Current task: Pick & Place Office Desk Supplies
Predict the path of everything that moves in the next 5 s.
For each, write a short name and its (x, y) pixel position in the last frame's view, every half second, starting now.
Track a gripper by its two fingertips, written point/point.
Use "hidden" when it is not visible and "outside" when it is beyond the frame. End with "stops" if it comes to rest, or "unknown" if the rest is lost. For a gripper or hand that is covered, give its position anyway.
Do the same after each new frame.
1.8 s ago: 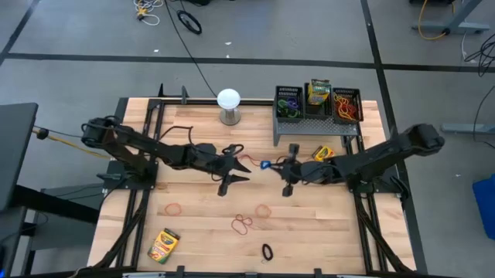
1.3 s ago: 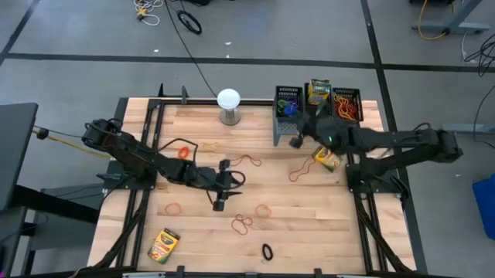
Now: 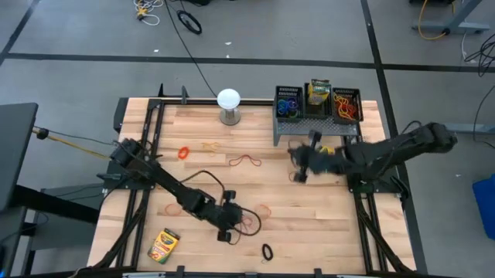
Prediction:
red rubber band: (242, 225) (242, 225) (243, 225) (243, 219) (248, 206) (260, 193) (261, 196) (263, 196) (272, 187) (295, 161) (326, 118)
robot's left gripper: (243, 214)/(242, 220) (243, 216)/(242, 225) (244, 218)/(243, 227) (240, 211)/(240, 211) (248, 200)/(248, 200) (258, 190)/(258, 190) (261, 192)/(261, 193) (260, 192)/(260, 193) (257, 191)/(258, 200) (259, 190)/(260, 198) (245, 181)/(245, 181)
robot's right gripper: (288, 150)/(288, 149) (285, 172)/(285, 172) (284, 172)/(284, 172) (285, 172)/(285, 172) (279, 186)/(279, 185) (267, 196)/(268, 186) (260, 193)/(260, 188) (261, 194)/(261, 194) (268, 184)/(268, 184) (293, 155)/(293, 155) (336, 105)/(336, 105)

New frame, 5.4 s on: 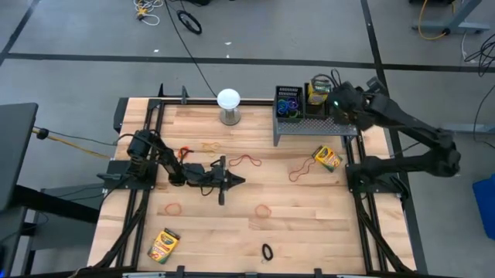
orange rubber band: (263, 211) (263, 211) (263, 211) (263, 211) (263, 211) (263, 211) (263, 211) (263, 211) (269, 207) (276, 201) hidden
robot's left gripper: (245, 180)/(245, 181) (245, 180)/(245, 181) (246, 180)/(246, 181) (247, 177)/(247, 177) (237, 183)/(237, 183) (242, 190)/(242, 190) stops
robot's right gripper: (354, 90)/(354, 90) (353, 96)/(357, 92) (349, 103)/(355, 98) (314, 129)/(314, 129) (297, 169)/(297, 168) (284, 203)/(284, 197) (272, 223)/(269, 214) (269, 216)/(267, 212) (273, 211)/(273, 211) (294, 190)/(294, 190) (333, 130)/(333, 130)

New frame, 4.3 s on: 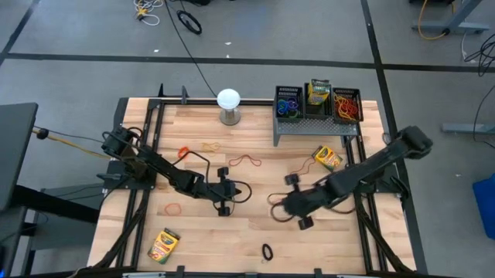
orange rubber band: (276, 201) hidden hidden hidden hidden hidden (346, 107) stops
robot's left gripper: (242, 192)/(242, 192) (244, 192)/(244, 192) (245, 192)/(245, 192) (245, 192)/(245, 192) (245, 192)/(245, 192) (247, 192)/(247, 192) (255, 187)/(255, 187) (256, 187)/(256, 187) (240, 200)/(240, 200) (228, 199)/(229, 204) (244, 163)/(245, 167)
robot's right gripper: (282, 204)/(282, 204) (321, 150)/(321, 150) (346, 110)/(346, 110) (350, 105)/(350, 105) (351, 101)/(351, 101) (345, 103)/(348, 101) (336, 115)/(339, 112) (310, 138)/(310, 138) (301, 170)/(301, 170) (297, 189)/(297, 189) (290, 195)/(290, 195)

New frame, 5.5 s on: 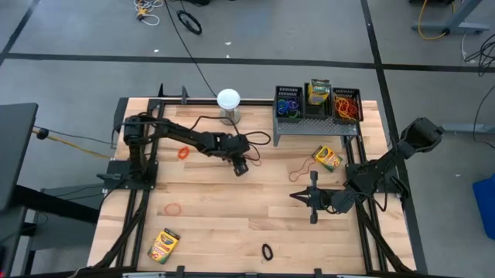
red rubber band: (245, 161) (253, 172) (261, 183) (269, 194) (270, 197) (291, 177) (321, 137) (341, 114) (346, 111) (345, 110) hidden
robot's left gripper: (242, 155)/(246, 161) (244, 161)/(244, 161) (260, 185)/(260, 185) (268, 191)/(268, 191) (265, 189)/(265, 192) (254, 192)/(254, 200) (252, 195)/(252, 202) (247, 196)/(247, 201) stops
robot's right gripper: (290, 196)/(290, 196) (290, 196)/(290, 196) (283, 193)/(284, 188) (267, 195)/(269, 185) (267, 197)/(267, 196) (280, 178)/(280, 178) (326, 112)/(326, 112) (349, 85)/(349, 85) (346, 88)/(348, 87) (339, 101)/(349, 96) (340, 103)/(344, 100)

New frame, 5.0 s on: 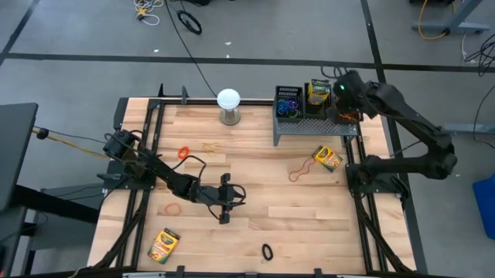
yellow crayon box: (164, 246) (164, 246) (164, 246) (164, 246) (163, 246) (163, 246) (174, 242) (187, 238) (191, 236) (191, 236) (196, 234)
robot's left gripper: (246, 198)/(246, 203) (248, 199)/(248, 203) (236, 222)/(236, 222) (197, 232)/(198, 239) (167, 233)/(168, 244) (171, 231)/(170, 241) (176, 243)/(175, 244) (197, 223)/(197, 223) (199, 217)/(199, 223) (201, 220)/(199, 230) (202, 227)/(200, 233)
robot's right gripper: (340, 103)/(344, 100) (313, 141)/(313, 140) (302, 169)/(302, 168) (299, 179)/(299, 179) stops

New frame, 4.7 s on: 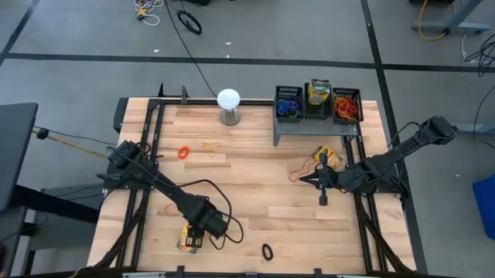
yellow crayon box: (191, 236) (199, 233) (204, 229) (207, 226) (207, 226) (206, 227) (206, 228) (213, 219) (230, 196) (243, 183) (249, 184)
robot's left gripper: (199, 222)/(197, 231) (205, 225)/(205, 226) (224, 199)/(224, 199) (210, 207)/(210, 214) (215, 207)/(213, 218) (215, 214)/(213, 223) (215, 219)/(214, 222) (220, 213)/(220, 213) (233, 184)/(233, 184) (245, 175)/(245, 175) (249, 177)/(249, 177)
robot's right gripper: (299, 179)/(299, 179) (299, 179)/(299, 179) (299, 179)/(299, 179) (299, 179)/(299, 179) (299, 179)/(299, 179) (299, 179)/(299, 179) (299, 179)/(299, 179) (299, 179)/(299, 179) (299, 179)/(299, 179) (291, 181)/(291, 181) (269, 187)/(273, 177)

